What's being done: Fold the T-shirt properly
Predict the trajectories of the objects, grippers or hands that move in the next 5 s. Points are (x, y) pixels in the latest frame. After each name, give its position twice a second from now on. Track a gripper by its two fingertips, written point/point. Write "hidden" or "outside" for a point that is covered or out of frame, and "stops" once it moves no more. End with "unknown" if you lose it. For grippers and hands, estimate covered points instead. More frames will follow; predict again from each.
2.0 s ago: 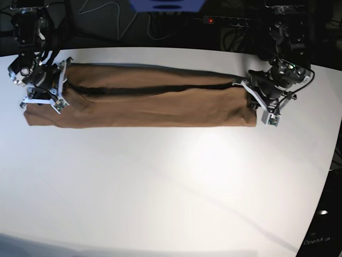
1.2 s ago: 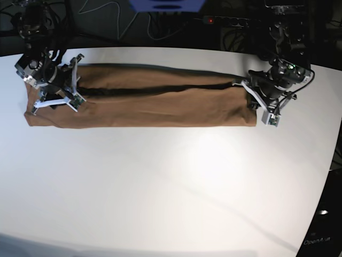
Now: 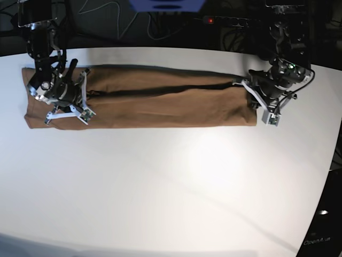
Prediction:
robot's left gripper: (251, 104)/(250, 104) (251, 105)/(250, 104) (252, 106)/(251, 106) (262, 107)/(260, 107) (268, 113)/(266, 113) (289, 92)/(272, 87) (285, 97)/(269, 93) (287, 98)/(272, 95) (273, 93)/(258, 91) (266, 99)/(252, 97) (261, 101)/(247, 99)
robot's right gripper: (84, 104)/(84, 104) (68, 108)/(68, 109) (43, 108)/(43, 108) (44, 103)/(44, 103) (46, 103)/(45, 103) stops

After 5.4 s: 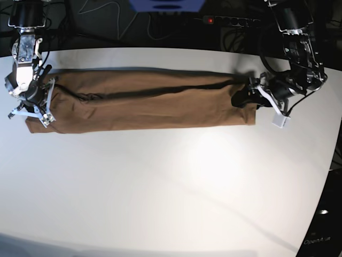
brown T-shirt: (136, 100) (133, 101) (131, 103) (125, 104) (112, 104) (105, 104) stops
robot's left gripper: (248, 101)/(235, 98) (243, 95)/(241, 95) (241, 102)/(240, 101) (217, 113)/(215, 112) (179, 115)/(177, 114) (149, 112)/(147, 111) (148, 107)/(145, 106) (154, 118)/(129, 99) (159, 102)/(157, 101) (164, 97)/(163, 96) (155, 90)/(154, 89)

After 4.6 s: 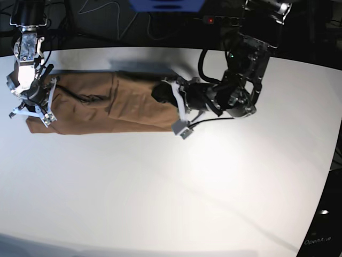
brown T-shirt: (103, 103) (103, 103) (101, 108) (105, 106) (109, 104) (112, 103) (115, 103) (116, 103) (116, 103) (116, 104) (117, 105)
robot's left gripper: (158, 94)/(157, 93) (156, 89)/(155, 88) (145, 99)/(144, 98) (159, 99)/(158, 98) (163, 97)/(162, 96) (176, 91)/(175, 91) stops
robot's right gripper: (50, 102)/(49, 103) (50, 102)/(50, 103) (50, 102)/(50, 103) (49, 103)/(49, 103) (30, 116)/(28, 117) (15, 104)/outside (16, 111)/outside (30, 111)/(12, 112) (52, 98)/(36, 99) (57, 97)/(42, 97) (55, 98)/(53, 98)

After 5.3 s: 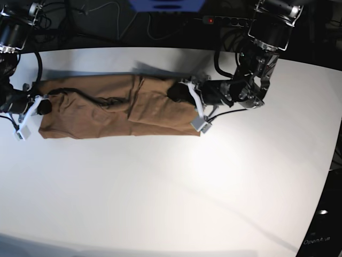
brown T-shirt: (118, 107) (116, 112) (108, 114) (112, 119) (113, 122) (115, 125) (119, 130) (122, 134) (134, 134) (139, 133) (140, 132)
robot's left gripper: (177, 92)/(176, 92) (174, 96)/(173, 96) (162, 104)/(161, 103) (154, 104)/(153, 103) (154, 104)/(153, 104) (155, 106)/(154, 105) (161, 115)/(161, 115) (154, 112)/(153, 112) (153, 113)/(152, 112) (158, 113)/(157, 113) (169, 129)/(168, 128)
robot's right gripper: (51, 109)/(50, 110) (46, 120)/(45, 121) (32, 114)/(30, 114) (42, 129)/(40, 130) (73, 136)/(71, 137) (81, 140)/(79, 141) (83, 140)/(81, 141) (116, 138)/(115, 140) (149, 133)/(148, 135) stops

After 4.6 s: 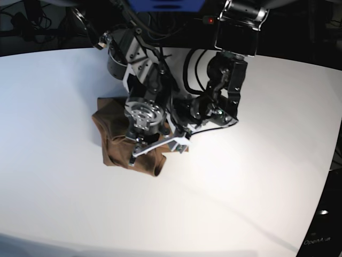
brown T-shirt: (140, 132) (140, 132) (142, 133) (148, 133) (157, 132) (161, 129) (164, 126) (159, 126) (145, 135) (122, 136) (118, 132)
robot's left gripper: (159, 116)/(158, 115) (177, 126)/(176, 126) (212, 120)/(210, 120) (211, 123)/(210, 123) (207, 126)/(205, 126) (208, 125)/(206, 125) stops
robot's right gripper: (148, 134)/(147, 136) (147, 134)/(147, 136) (148, 135)/(147, 137) (173, 128)/(172, 130) (180, 127)/(180, 129) (194, 122)/(194, 124) (185, 124)/(185, 126) (171, 133)/(170, 136) (122, 162)/(122, 164) (65, 172)/(64, 174) (65, 148)/(64, 150)

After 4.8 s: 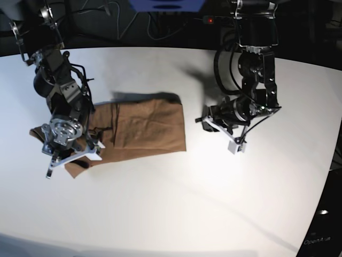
brown T-shirt: (115, 133) (123, 132) (129, 133) (136, 134) (138, 134) (142, 132) stops
robot's right gripper: (58, 151)/(57, 153) (77, 148)/(76, 150) (107, 168)/(106, 170) (139, 154)/(138, 156) (151, 143)/(151, 145) (163, 132)/(162, 134) (166, 122)/(162, 143) (184, 110)/(181, 137) (189, 121)/(185, 149) (144, 142)/(144, 143) (162, 117)/(161, 118)

